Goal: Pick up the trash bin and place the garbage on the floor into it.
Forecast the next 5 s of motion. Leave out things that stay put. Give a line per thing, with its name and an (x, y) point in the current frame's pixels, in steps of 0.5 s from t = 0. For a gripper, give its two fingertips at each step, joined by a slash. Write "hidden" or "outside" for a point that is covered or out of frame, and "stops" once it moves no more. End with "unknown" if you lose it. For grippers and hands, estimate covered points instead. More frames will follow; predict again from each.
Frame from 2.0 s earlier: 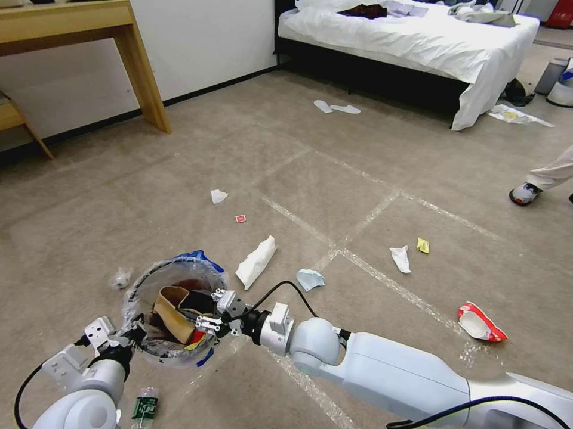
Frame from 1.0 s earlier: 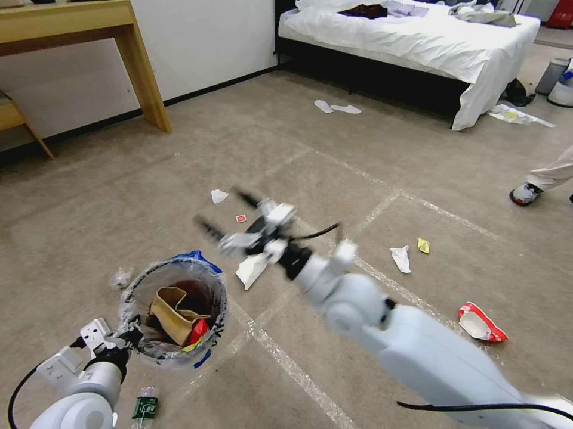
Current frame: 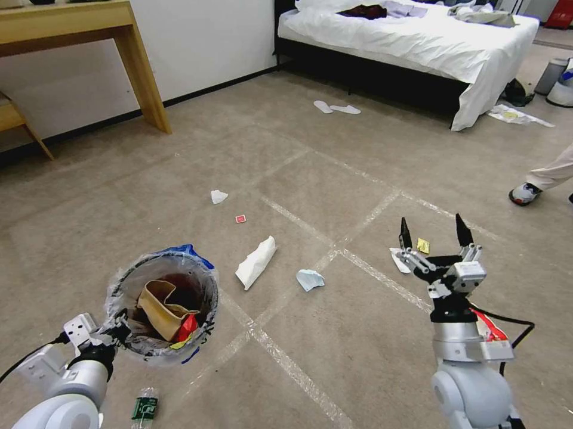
trash bin with plastic liner: (163, 306) (163, 306) (163, 306) (162, 307) (161, 308) (161, 310) (161, 312) (162, 315) (160, 320) stops
light blue face mask: (311, 280) (312, 289) (313, 301) (314, 316) (314, 329) (317, 335) stops
long white paper bag: (256, 263) (256, 272) (255, 283) (253, 297) (252, 308) (254, 313) stops
robot's left gripper: (124, 311)/(125, 311) (123, 311)/(123, 311) (126, 311)/(126, 311) (123, 313)/(123, 313) (124, 314)/(124, 314) (124, 316)/(125, 315) (124, 318)/(124, 317) (126, 320)/(126, 320) (124, 326)/(124, 326) stops
robot's right gripper: (459, 219)/(404, 222) (447, 228)/(394, 232) (440, 231)/(388, 235) (432, 229)/(381, 233) (429, 231)/(379, 234) (415, 235)/(368, 238) (378, 315)/(344, 305) (353, 354)/(323, 340) (327, 342)/(300, 329) (324, 342)/(299, 328) (325, 338)/(301, 323)

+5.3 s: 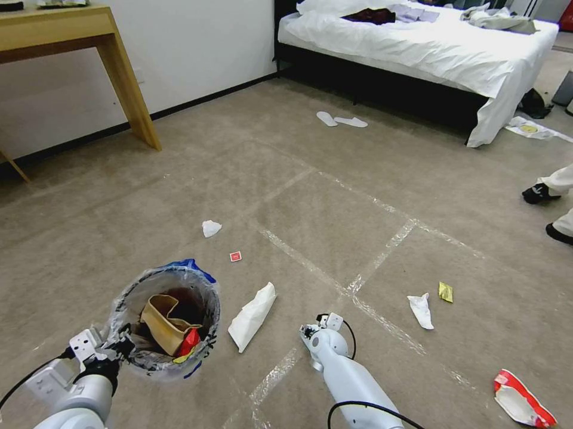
trash bin with plastic liner: (165, 320) (165, 322) (166, 322) (170, 319) (179, 314) (178, 307) stops
light blue face mask: (316, 339) (317, 338) (318, 324) (299, 261) (215, 232) (142, 272) (150, 305) (162, 299) (174, 292) (178, 296) (180, 301)
robot's left gripper: (127, 326)/(128, 325) (127, 328)/(128, 328) (129, 328)/(130, 327) (132, 325)/(133, 325) (141, 316)/(142, 315) (143, 310)/(143, 310) stops
robot's right gripper: (325, 339)/(305, 327) (316, 335)/(309, 331) (319, 329)/(318, 329) (306, 257)/(306, 257) (225, 204)/(225, 205) (130, 276)/(130, 277) (146, 307)/(146, 307) (157, 303)/(157, 304) (175, 290)/(175, 290) (178, 296)/(178, 296) (178, 304)/(174, 306)

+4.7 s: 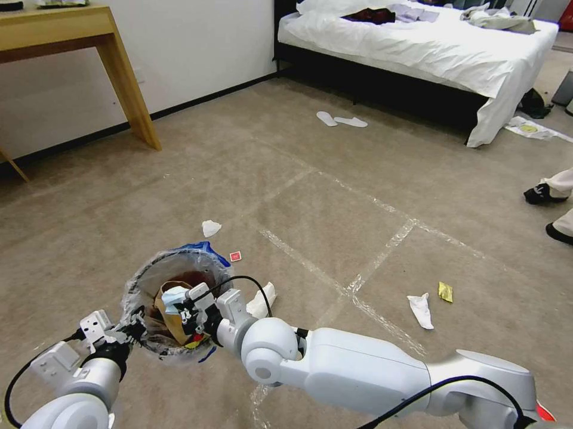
trash bin with plastic liner: (177, 303) (177, 303) (177, 304) (177, 304) (177, 305) (170, 306) (164, 307) (160, 307) stops
light blue face mask: (177, 301) (182, 302) (186, 302) (191, 302) (191, 303) (185, 303) (180, 303) (175, 304) stops
long white paper bag: (252, 317) (252, 317) (252, 317) (252, 317) (252, 317) (252, 317) (252, 318) (252, 319) (251, 321) (251, 325) (251, 333)
robot's left gripper: (141, 308)/(142, 308) (142, 309)/(142, 308) (141, 309)/(142, 309) (141, 309)/(142, 309) (140, 309)/(140, 308) (133, 311)/(133, 311) (127, 311)/(128, 311) (118, 314)/(119, 313) stops
robot's right gripper: (177, 303)/(177, 303) (181, 300)/(168, 309) (192, 293)/(157, 316) (198, 290)/(159, 316) (210, 271)/(169, 294) (248, 202)/(209, 213) (324, 174)/(285, 181) (356, 184)/(316, 193) (348, 187)/(309, 196) (344, 191)/(304, 200) (329, 203)/(293, 205)

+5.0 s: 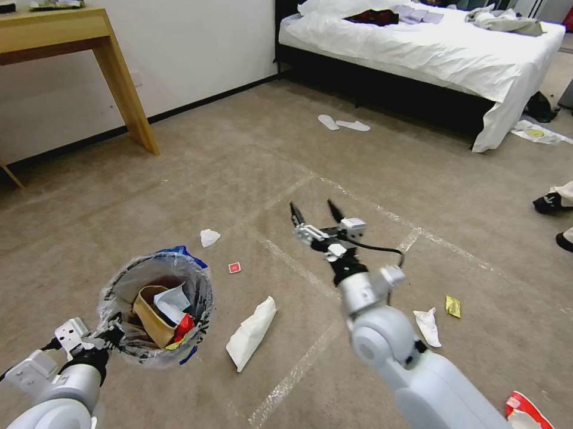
robot's left gripper: (119, 315)/(119, 314) (116, 318)/(117, 317) (111, 320)/(112, 320) (109, 323)/(110, 322) (111, 321)/(111, 321) (112, 321)/(112, 320) (114, 322)/(114, 321) stops
robot's right gripper: (329, 203)/(293, 205) (282, 293)/(249, 289) (274, 336)/(243, 333) (272, 333)/(242, 329) (280, 331)/(252, 327) (276, 332)/(248, 329) (270, 336)/(243, 336) (269, 339)/(242, 342) (262, 344)/(247, 346) (256, 347)/(253, 347) (250, 349)/(249, 349)

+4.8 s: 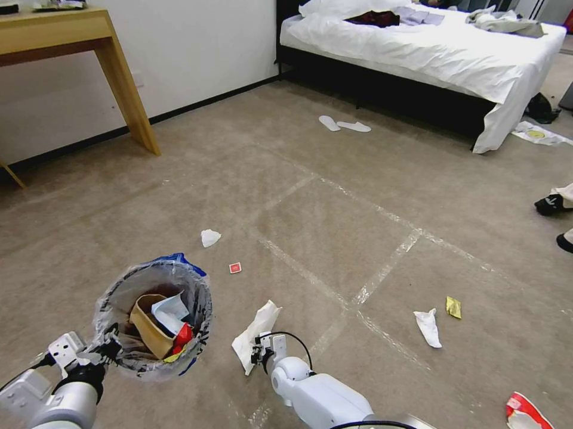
trash bin with plastic liner: (154, 317) (157, 316) (160, 315) (161, 314) (165, 313) (171, 311) stops
light blue face mask: (170, 313) (173, 313) (175, 312) (177, 311) (180, 309) (185, 307) (185, 306) stops
long white paper bag: (256, 336) (258, 321) (261, 302) (266, 262) (260, 214) (256, 192) (226, 216) (195, 241) (171, 262) (170, 271) (170, 280)
robot's left gripper: (115, 326)/(116, 326) (120, 325)/(121, 325) (122, 324)/(122, 324) (124, 322)/(124, 322) (127, 319)/(128, 319) (132, 317)/(132, 317) (134, 317)/(134, 316) (135, 315)/(135, 315) (133, 313)/(133, 312) stops
robot's right gripper: (255, 350)/(255, 350) (233, 338)/(233, 338) (259, 313)/(259, 313) (264, 273)/(264, 273) (253, 223)/(253, 223) (250, 212)/(250, 212) (231, 240)/(231, 240) (197, 274)/(197, 274) (172, 280)/(172, 280) (171, 291)/(171, 291) (178, 297)/(177, 297)

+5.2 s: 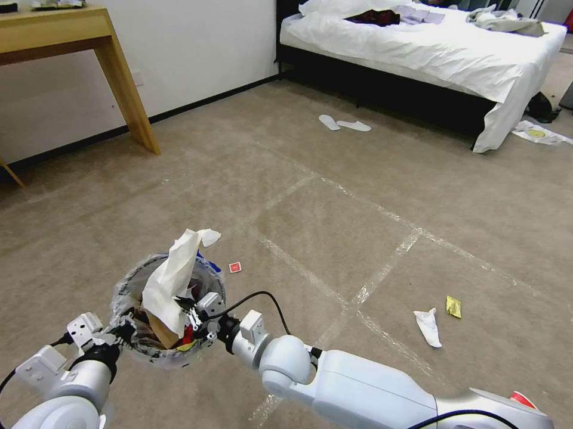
trash bin with plastic liner: (168, 309) (172, 313) (172, 312) (170, 309) (168, 307) (169, 307) (168, 308) (159, 311) (141, 315) (140, 320) (140, 320)
light blue face mask: (183, 304) (185, 307) (186, 307) (184, 305) (183, 304) (184, 307) (184, 308) (177, 311) (161, 316) stops
long white paper bag: (170, 282) (169, 288) (167, 284) (168, 287) (166, 292) (165, 295) (163, 296) (154, 299) (137, 304) stops
robot's left gripper: (131, 310)/(132, 309) (132, 310)/(133, 310) (133, 310)/(134, 310) (135, 310)/(135, 310) (133, 311)/(133, 310) (133, 312)/(133, 311) (132, 313)/(133, 312) (122, 316)/(123, 315) (102, 324)/(102, 323) stops
robot's right gripper: (178, 300)/(178, 300) (176, 304)/(176, 304) (185, 294)/(166, 311) (194, 286)/(159, 317) (195, 278)/(158, 309) (193, 276)/(156, 307) (199, 257)/(159, 286) (268, 197)/(230, 216) (377, 185)/(337, 193) (393, 212)/(353, 218) (389, 215)/(349, 221)

